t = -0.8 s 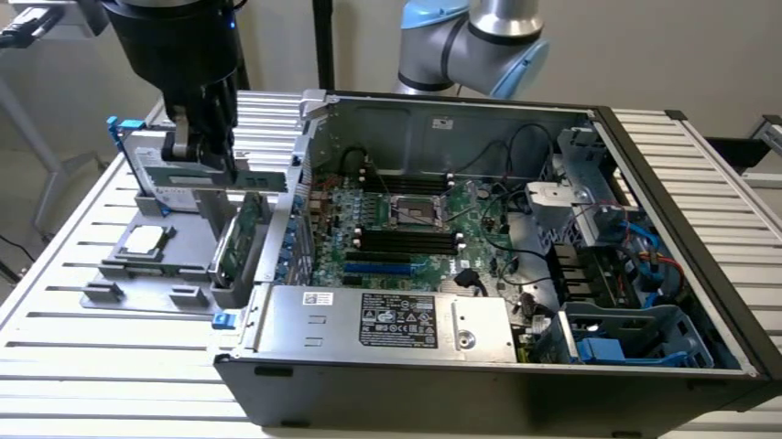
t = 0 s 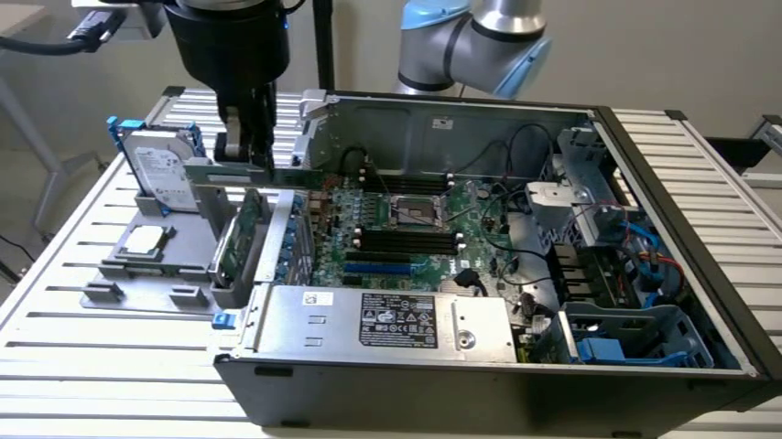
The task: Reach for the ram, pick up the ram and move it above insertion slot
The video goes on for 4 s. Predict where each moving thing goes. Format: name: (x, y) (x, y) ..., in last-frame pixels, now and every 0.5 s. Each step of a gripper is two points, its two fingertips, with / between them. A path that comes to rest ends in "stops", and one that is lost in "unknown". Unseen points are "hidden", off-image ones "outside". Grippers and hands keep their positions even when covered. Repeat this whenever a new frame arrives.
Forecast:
green RAM stick: (254, 178) (278, 177) (301, 176) (323, 176) (346, 177) (368, 178) (385, 176) (394, 171) (403, 166)
gripper: (263, 178)/(263, 181) (287, 177)/(287, 180) (310, 176)/(310, 179) (333, 177)/(333, 180) (356, 178)/(356, 181) (379, 179)/(379, 182) (399, 179)/(399, 181) (406, 170)/(406, 172) (413, 168)/(413, 170)

